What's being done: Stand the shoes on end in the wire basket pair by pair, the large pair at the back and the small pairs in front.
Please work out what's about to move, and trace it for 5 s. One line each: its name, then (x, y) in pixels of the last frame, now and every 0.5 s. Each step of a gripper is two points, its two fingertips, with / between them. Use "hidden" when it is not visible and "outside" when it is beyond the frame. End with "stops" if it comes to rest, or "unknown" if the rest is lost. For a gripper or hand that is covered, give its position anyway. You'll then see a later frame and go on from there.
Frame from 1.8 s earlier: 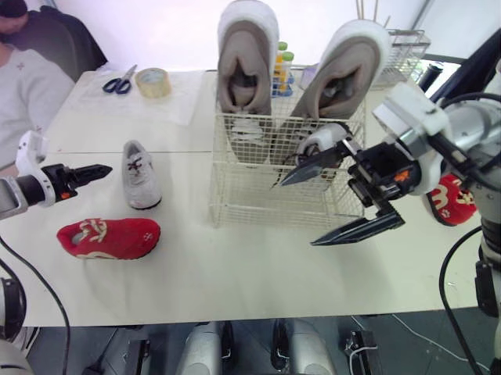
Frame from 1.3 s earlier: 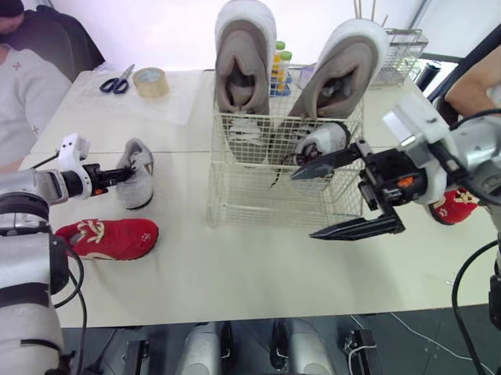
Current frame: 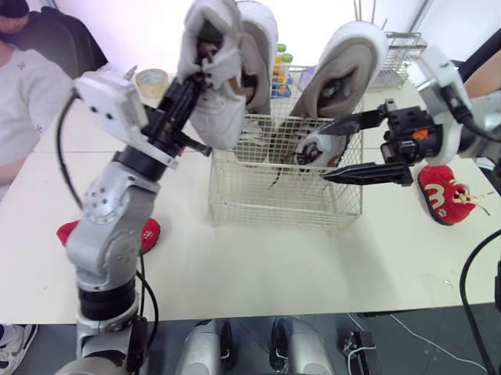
small white sneaker: (214, 73) (249, 95) (257, 117) (265, 141) (268, 150) (266, 150) (261, 151) (257, 152) (249, 154) (249, 154) (245, 153)
small red sneaker: (445, 195) (456, 199) (461, 202) (461, 202) (461, 202) (460, 200) (455, 197) (449, 194) (436, 189) (432, 186) hidden
small red sneaker: (110, 238) (115, 234) (121, 232) (122, 231) (122, 231) (121, 232) (118, 235) (115, 238) (107, 243) (107, 243) (104, 246)
left gripper: (196, 74)/(203, 78) (231, 95)/(237, 99) (237, 117)/(244, 123) (226, 145)/(247, 155) (192, 130)/(228, 144) (183, 126)/(223, 146) (231, 183)/(263, 215) (279, 241)/(303, 284) (264, 245)/(281, 287) (251, 241)/(270, 279) (222, 204)/(245, 230)
right gripper: (317, 131)/(321, 177) (345, 160)/(338, 198) (337, 168)/(327, 203) (333, 168)/(324, 202) (347, 157)/(339, 185) (379, 160)/(368, 177) (420, 196)/(402, 199) (462, 231)/(435, 221) (440, 216)/(418, 206) (437, 200)/(424, 196) outside

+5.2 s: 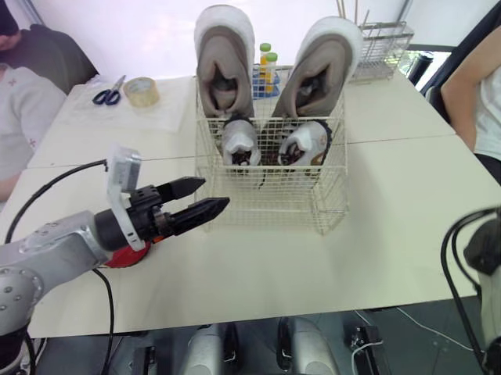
small red sneaker: hidden (262, 47) (247, 162) (249, 172) (243, 152) (228, 87) (231, 72) (252, 86) (282, 99) (337, 125) (327, 154)
small red sneaker: (102, 248) (105, 245) stops
left gripper: (206, 180)/(230, 200) (140, 187)/(163, 204) (154, 143)/(144, 159) (196, 171)/(201, 194) (204, 180)/(217, 192) (202, 146)/(214, 145) (213, 125)/(226, 121) (229, 143)/(243, 141) (228, 153)/(246, 162) (205, 183)/(222, 213) (215, 194)/(236, 225)
right gripper: outside (317, 35)/(308, 45) (262, 94)/(291, 148) (254, 113)/(288, 162) (261, 101)/(292, 144) (335, 35)/(341, 59) (282, 31)/(303, 15) (274, 27)/(287, 9) (301, 53)/(307, 46) (358, 86)/(360, 95) (344, 119)/(341, 133)

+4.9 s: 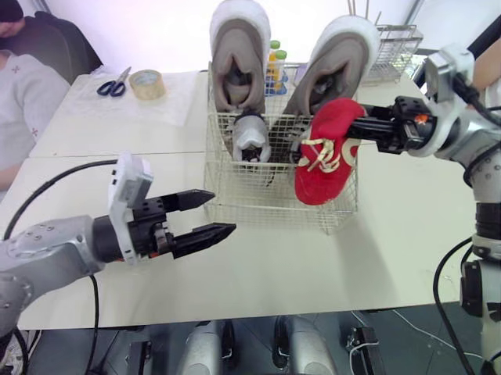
small red sneaker: (329, 152) (321, 163) (319, 170) (321, 177) (329, 181) (333, 181) (333, 181) stops
small red sneaker: (104, 242) (104, 242) (105, 242) (106, 240) (106, 241) (101, 244) (100, 245) (100, 245) (102, 244) (102, 200) (184, 126)
left gripper: (215, 195)/(236, 226) (213, 194)/(234, 222) (213, 193)/(234, 220) (217, 195)/(238, 220) (198, 185)/(217, 203) (106, 135)/(119, 138) (83, 167)/(93, 169) (76, 220)/(84, 225) (81, 234)/(88, 237) (80, 191)/(86, 195) (163, 102)/(170, 107)
right gripper: (344, 117)/(343, 129) (341, 124)/(335, 147) (342, 130)/(337, 158) (351, 132)/(350, 158) (362, 109)/(364, 138) (296, 39)/(315, 93) (270, 75)/(303, 137) (254, 138)/(300, 202) (247, 160)/(292, 225) (262, 141)/(297, 202) (301, 107)/(317, 159)

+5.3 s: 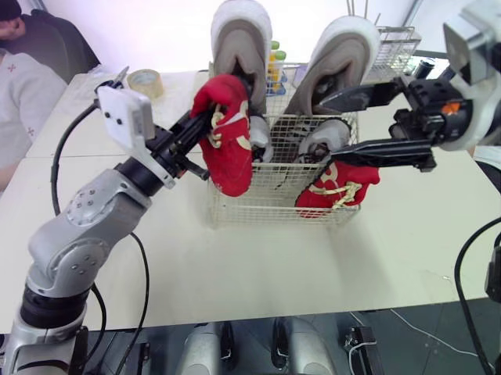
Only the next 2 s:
small red sneaker: (225, 134) (231, 145) (231, 165) (233, 179) (235, 181)
left gripper: (211, 109)/(218, 115) (214, 125)/(222, 130) (212, 150)/(220, 158) (200, 164)/(223, 182) (170, 186)/(195, 200)
right gripper: (319, 104)/(329, 154) (308, 107)/(314, 155) (297, 108)/(303, 155) (293, 109)/(301, 155) (313, 96)/(326, 132)

